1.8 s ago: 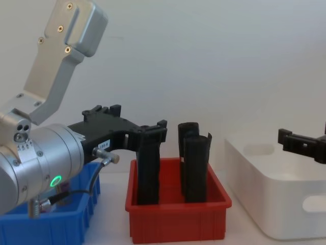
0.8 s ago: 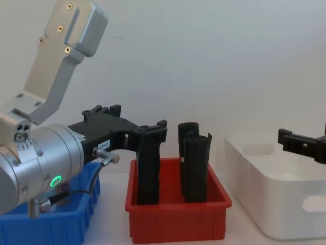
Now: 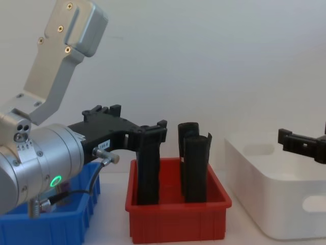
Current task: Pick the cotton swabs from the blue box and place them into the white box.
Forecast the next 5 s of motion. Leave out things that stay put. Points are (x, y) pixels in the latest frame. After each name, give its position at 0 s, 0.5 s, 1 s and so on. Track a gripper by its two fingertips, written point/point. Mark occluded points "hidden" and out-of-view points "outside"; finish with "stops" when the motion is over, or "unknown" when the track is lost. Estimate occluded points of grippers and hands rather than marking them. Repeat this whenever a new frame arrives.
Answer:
cotton swab jar with light blue lid: (42, 206) (42, 206) (42, 206) (42, 206) (42, 206) (43, 205) (43, 204) (49, 193) (62, 175) (90, 149) (123, 132)
left gripper: (163, 130)/(116, 112) (150, 135)/(104, 119) (113, 149)/(69, 137) (77, 163)/(34, 155) (66, 181)/(28, 174) (59, 194)/(26, 187) (57, 193)/(30, 186) (62, 179)/(36, 173) (75, 157)/(49, 152) (104, 132)/(78, 125) (137, 113)/(114, 105)

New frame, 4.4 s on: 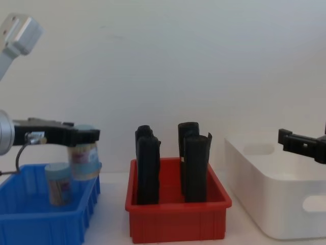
cotton swab jar with light blue lid: (84, 153) (116, 135) (149, 118) (166, 111) (175, 108) (176, 107) (177, 107) (177, 107) (176, 107) (176, 106) (206, 107)
left gripper: (97, 135)/(71, 129) (131, 116)/(107, 109) (164, 98)/(143, 89) (182, 90)/(161, 81) (191, 86)/(170, 77) (193, 86)/(172, 77) (193, 85)/(173, 77) (194, 85)/(173, 77) (193, 85)/(172, 77) (195, 86)/(169, 75) (197, 87)/(168, 74)
right gripper: (281, 136)/(325, 128) (281, 137)/(325, 128) (280, 137)/(325, 128) (257, 141)/(302, 128) (225, 146)/(268, 127) (193, 147)/(233, 123) (177, 133)/(214, 113) (163, 126)/(200, 110) (157, 125)/(185, 113) (156, 124)/(180, 113) (185, 123)/(209, 113)

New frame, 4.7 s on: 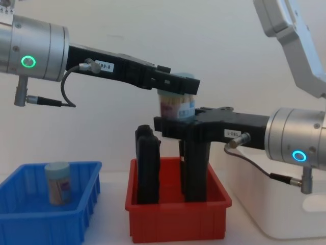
cotton swab jar with light blue lid: (177, 106) (224, 107) (271, 108) (310, 119) (311, 172) (315, 200) (317, 206) stops
left gripper: (197, 87)/(168, 74) (197, 87)/(168, 74) (197, 87)/(168, 74) (197, 87)/(168, 74) (197, 87)/(168, 74) (197, 87)/(168, 74) (197, 87)/(168, 74) (197, 88)/(168, 75) (194, 100)/(162, 84) (187, 111)/(152, 93) (180, 121)/(140, 100)
right gripper: (157, 124)/(180, 113) (204, 123)/(229, 113) (250, 122)/(277, 114) (288, 125)/(316, 119) (286, 146)/(317, 140) (281, 150)/(314, 145) (280, 132)/(317, 127) (288, 115)/(325, 111) (287, 122)/(325, 117) (285, 130)/(325, 123) (282, 135)/(325, 126)

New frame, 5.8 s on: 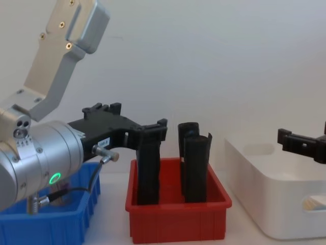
black roll of garbage bags: (196, 179) (196, 179) (196, 179) (196, 179) (196, 179) (196, 171) (197, 157) (198, 143) (218, 114) (248, 104) (277, 119)
right gripper: (280, 136)/(325, 128) (264, 140)/(306, 129) (247, 143)/(286, 131) (218, 147)/(254, 134) (195, 154)/(227, 140) (187, 148)/(214, 136) (186, 133)/(209, 124) (184, 118)/(204, 112) (204, 88)/(224, 83) (233, 77)/(254, 73) (261, 91)/(284, 88)

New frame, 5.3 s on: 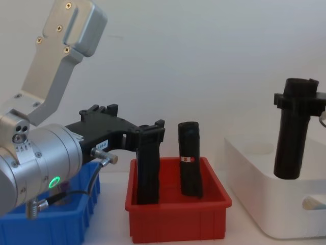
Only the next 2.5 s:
black roll of garbage bags: (294, 129) (286, 170) (282, 181) stops
right gripper: (277, 100)/(302, 96) (274, 113)/(305, 109) (271, 113)/(309, 108) (271, 110)/(310, 105) stops

